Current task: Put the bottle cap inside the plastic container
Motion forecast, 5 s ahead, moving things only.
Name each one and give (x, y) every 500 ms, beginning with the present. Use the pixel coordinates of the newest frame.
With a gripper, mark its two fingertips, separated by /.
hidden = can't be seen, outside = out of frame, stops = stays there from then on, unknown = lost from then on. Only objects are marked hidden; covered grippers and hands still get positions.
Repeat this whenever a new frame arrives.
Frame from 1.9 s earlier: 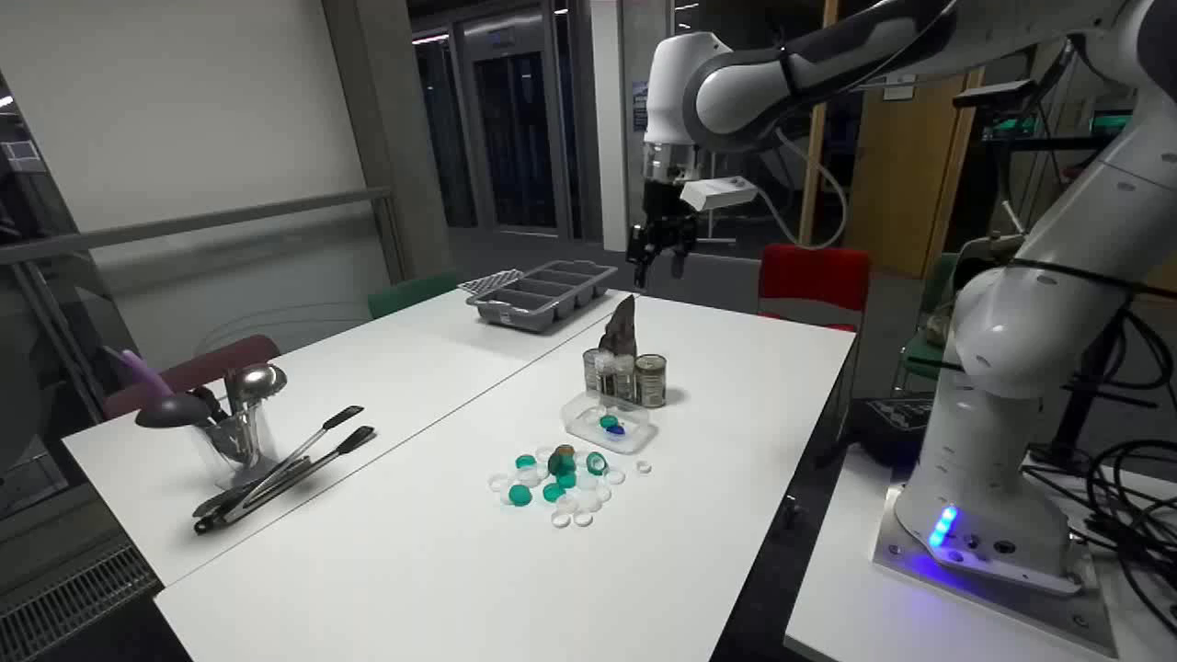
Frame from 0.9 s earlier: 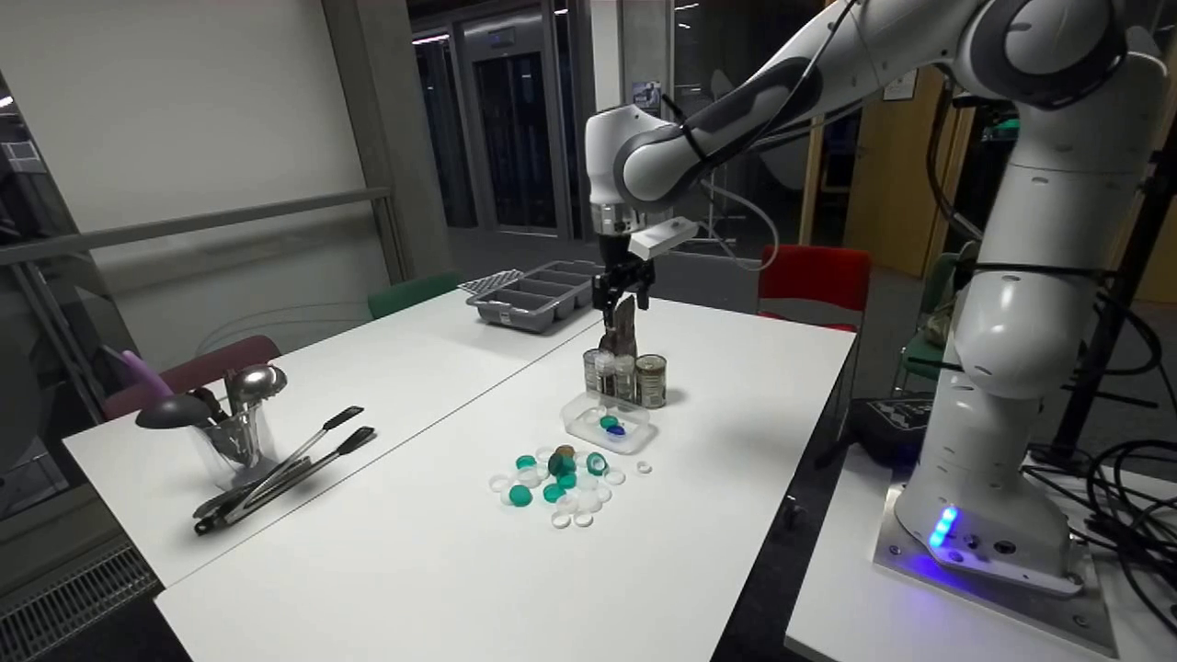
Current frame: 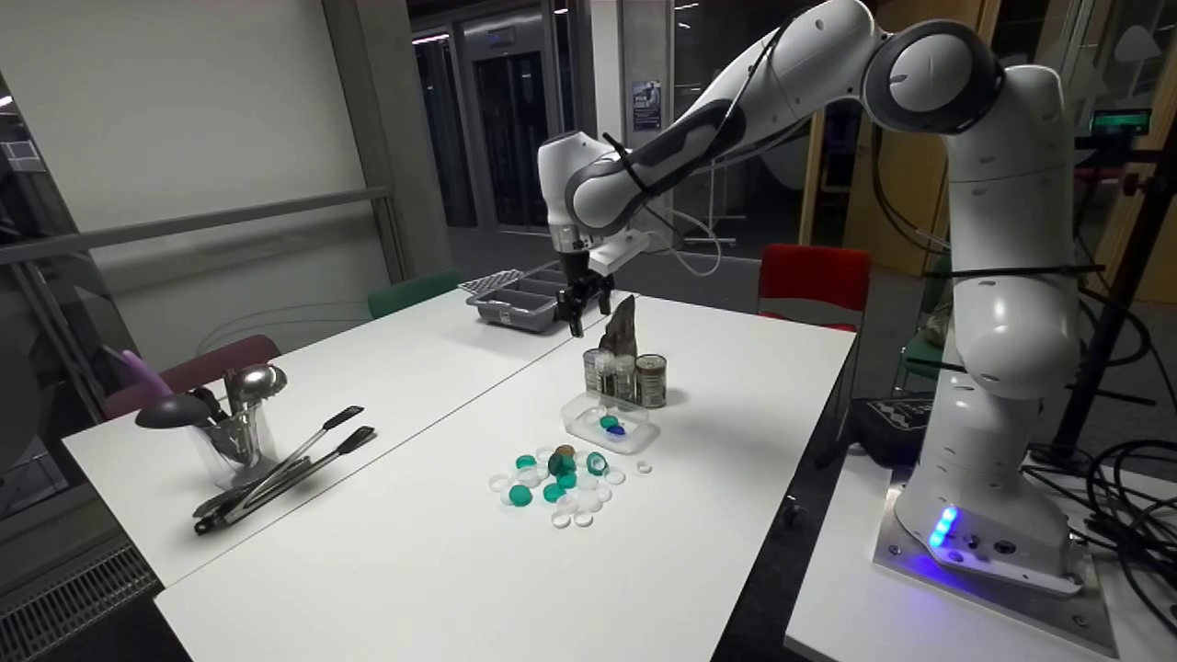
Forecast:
gripper: (604, 314)/(579, 336) (601, 329)/(579, 354) (587, 361)/(571, 391) (574, 381)/(555, 410) (564, 391)/(545, 420) (567, 394)/(551, 423) (557, 397)/(544, 428) (552, 401)/(542, 431) (545, 408)/(539, 438) stops

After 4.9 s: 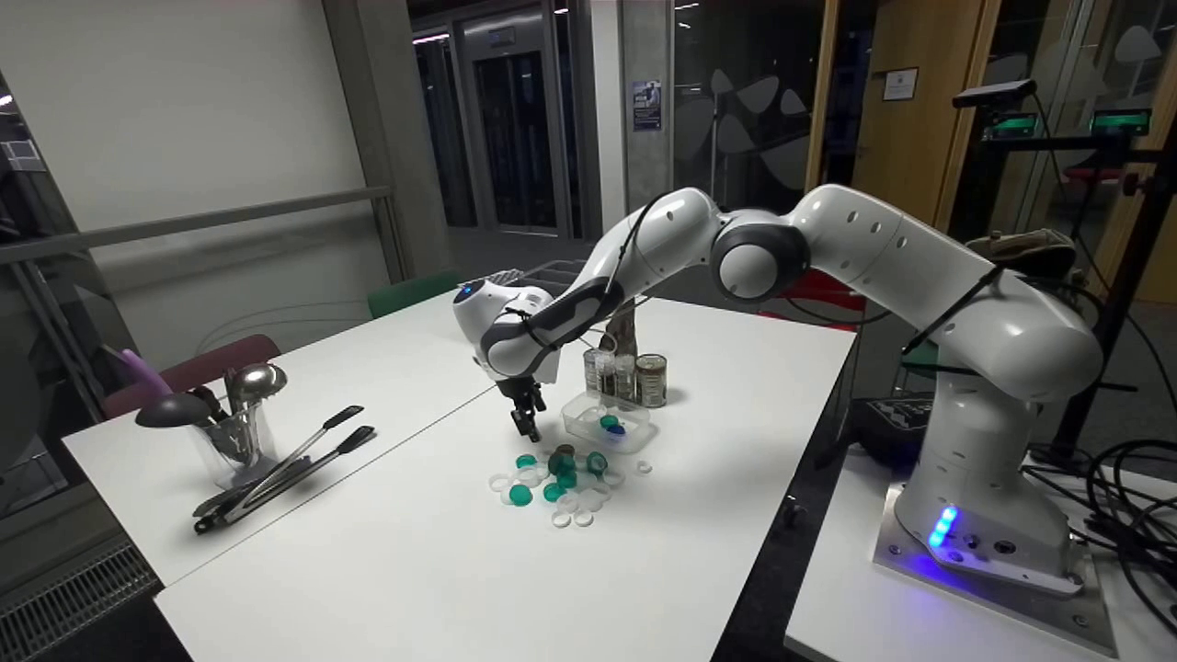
white bottle cap: (544, 454) (544, 454) (544, 454) (544, 454) (544, 454) (544, 453) (544, 451) (540, 451) (537, 448) (547, 440) (573, 435)
gripper: (542, 410)/(538, 439) (546, 413)/(542, 443) (546, 418)/(542, 447) (547, 423)/(544, 452) (549, 424)/(545, 453) (552, 432)/(550, 450) (551, 438)/(550, 441) (546, 440)/(546, 440) (537, 443)/(536, 443) (550, 434)/(550, 435) (576, 427)/(575, 428)

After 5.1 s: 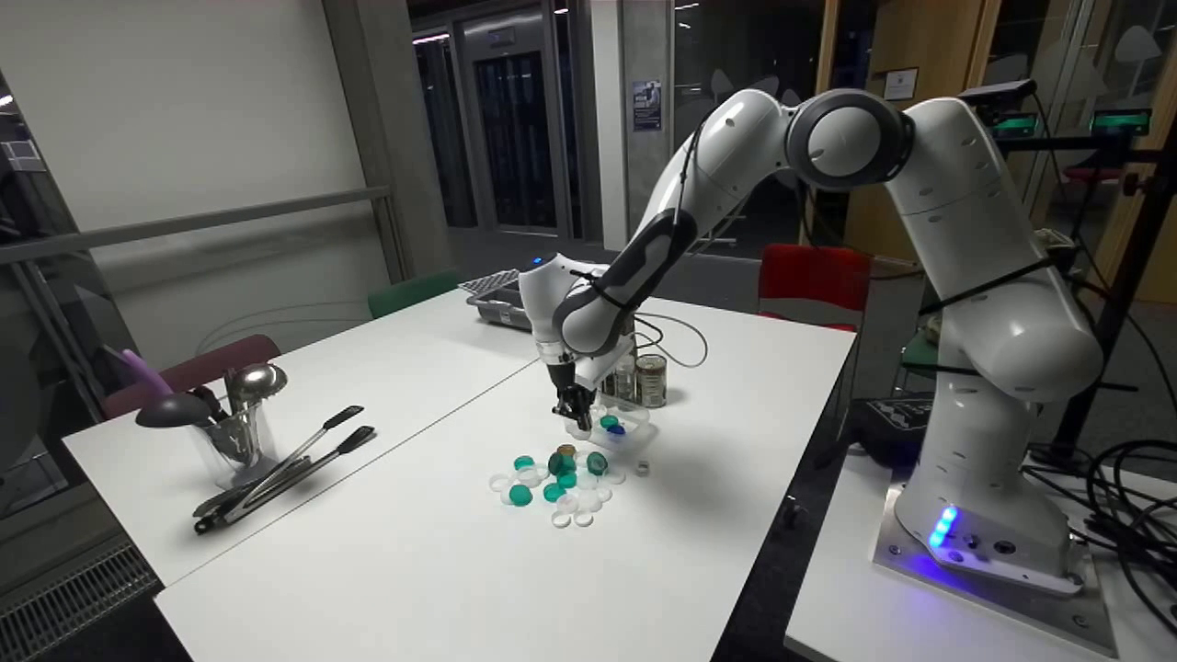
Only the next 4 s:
white bottle cap: (581, 434) (601, 417) (622, 401) (615, 376) (600, 383) (603, 405) (593, 409) (583, 411) (574, 414)
gripper: (585, 428)/(585, 428) (623, 426)/(622, 426) (629, 399)/(629, 400) (623, 371)/(623, 371) (609, 380)/(608, 380) (610, 402)/(609, 402) (613, 400)/(595, 408) (611, 380)/(583, 404) (597, 375)/(579, 410)

